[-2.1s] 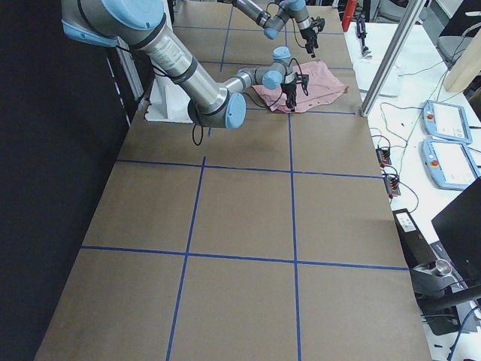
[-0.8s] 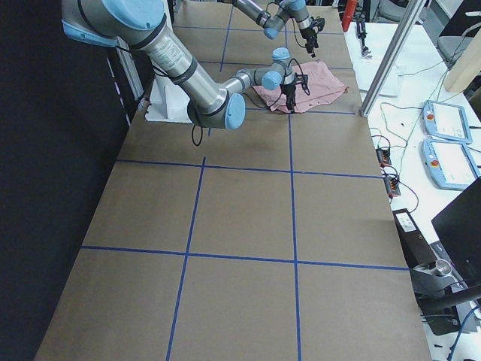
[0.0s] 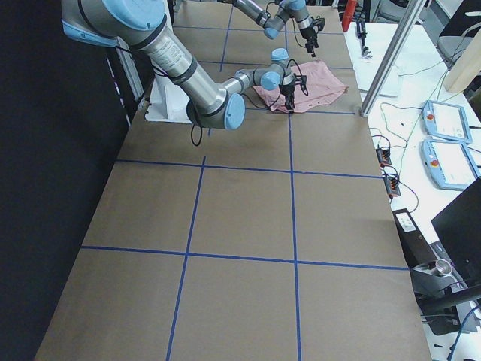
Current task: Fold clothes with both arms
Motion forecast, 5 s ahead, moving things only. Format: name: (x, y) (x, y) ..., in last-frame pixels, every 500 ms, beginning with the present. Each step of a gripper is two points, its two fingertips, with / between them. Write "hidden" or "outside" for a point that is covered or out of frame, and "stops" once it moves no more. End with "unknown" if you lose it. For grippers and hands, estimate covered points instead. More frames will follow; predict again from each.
pink shirt: (304, 88) (303, 88) (300, 91) (291, 98) (281, 105) (278, 108) stops
robot's right gripper: (293, 109)/(292, 114) (293, 111)/(293, 111) (291, 111)/(291, 112) (268, 119)/(268, 120) (251, 123)/(251, 123) (249, 118)/(248, 123) (247, 105)/(247, 113) (242, 106)/(243, 114) (239, 111)/(241, 117) (239, 115)/(241, 119) (241, 116)/(243, 119)

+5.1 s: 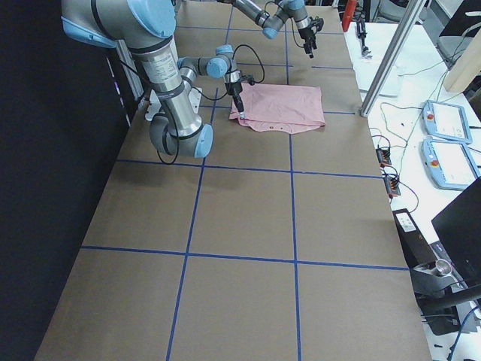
robot's left gripper: (314, 52)/(311, 60) (314, 52)/(311, 60) (314, 52)/(311, 60) (314, 52)/(311, 60) (314, 52)/(310, 61) (313, 53)/(310, 61) (313, 53)/(310, 61) (313, 53)/(310, 61) (313, 53)/(309, 61) (294, 57)/(292, 62) (257, 65)/(257, 68)
robot's right gripper: (241, 115)/(243, 119) (242, 117)/(243, 117) (243, 121)/(243, 121) (241, 123)/(242, 126) (252, 113)/(255, 120) (267, 114)/(270, 121) (268, 119)/(271, 126) (274, 130)/(279, 137) (279, 134)/(284, 142) (273, 114)/(273, 129) (266, 108)/(261, 124)

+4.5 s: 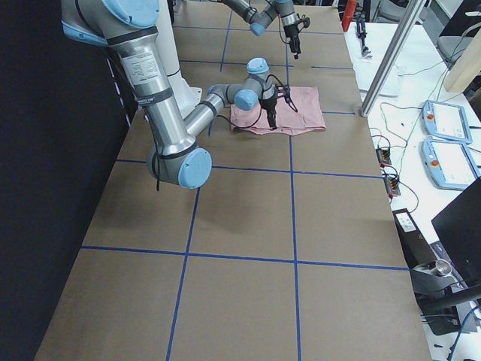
robot's left gripper: (294, 57)/(291, 62) (257, 65)/(257, 68) (237, 81)/(239, 82) (233, 85)/(235, 87) (229, 88)/(231, 90) (227, 90)/(229, 91) (227, 91)/(227, 92) (228, 90)/(229, 91) (228, 88)/(231, 90) stops
robot's right gripper: (273, 114)/(273, 128) (266, 108)/(261, 124) (265, 108)/(260, 123) stops

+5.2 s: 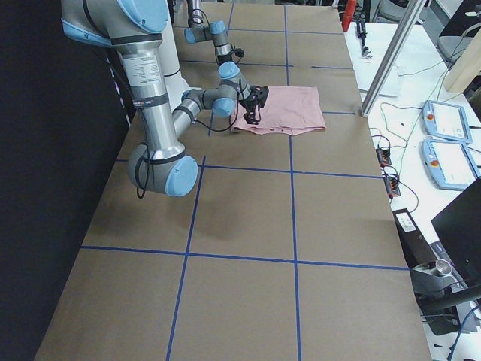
pink shirt: (277, 110) (277, 110) (277, 110) (277, 110) (277, 110) (277, 110) (277, 110) (278, 109) (275, 109) (266, 110) (259, 112)
robot's left gripper: (231, 89)/(233, 90) (232, 90)/(232, 90) (232, 89)/(232, 89) (232, 89)/(232, 89) (232, 89)/(232, 89) (232, 89)/(232, 89) (232, 89)/(232, 89) (232, 89)/(232, 89) (231, 84)/(231, 84) (221, 62)/(221, 62) (226, 60)/(226, 60)
robot's right gripper: (262, 109)/(257, 124) (259, 108)/(253, 123) (248, 111)/(239, 122) (241, 115)/(232, 124) (242, 115)/(233, 123) (243, 117)/(235, 125) (242, 119)/(235, 125) (240, 122)/(239, 122) (242, 114)/(242, 115) (230, 94)/(229, 94) (230, 97)/(229, 97)

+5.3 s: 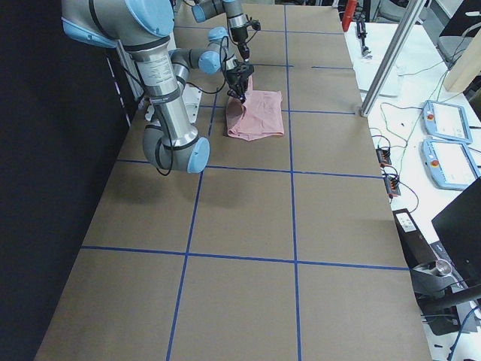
robot's left gripper: (244, 67)/(244, 68) (261, 74)/(261, 74) (266, 82)/(266, 82) (267, 84)/(267, 84) (267, 84)/(267, 84) (267, 84)/(267, 84) (266, 70)/(267, 75) (267, 65)/(267, 72) stops
robot's right gripper: (242, 102)/(241, 102) (260, 108)/(259, 109) (269, 115)/(268, 116) (269, 118)/(269, 118) (269, 119)/(269, 119) (270, 119)/(269, 120) (269, 109)/(263, 119) (257, 105)/(256, 115) (256, 109)/(256, 118) (268, 115)/(268, 124) (294, 127)/(295, 135)

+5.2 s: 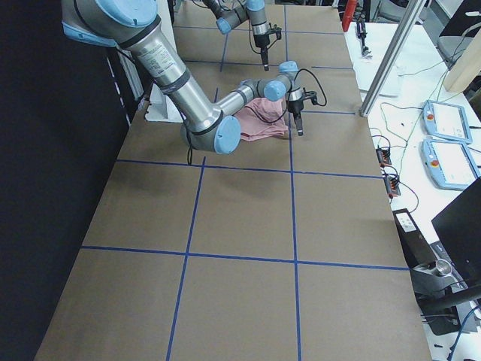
robot's left gripper: (266, 67)/(266, 73) (263, 79)/(263, 87) (256, 89)/(256, 97) (268, 88)/(269, 98) (292, 78)/(292, 88) (298, 65)/(297, 73) stops
robot's right gripper: (301, 125)/(303, 135) (306, 115)/(308, 127) (305, 113)/(307, 125) (305, 112)/(307, 124) (298, 108)/(301, 120) (280, 107)/(279, 117) (272, 117)/(270, 122) (267, 120)/(266, 124) (270, 119)/(269, 122) (273, 122)/(272, 125) (273, 123)/(273, 124)

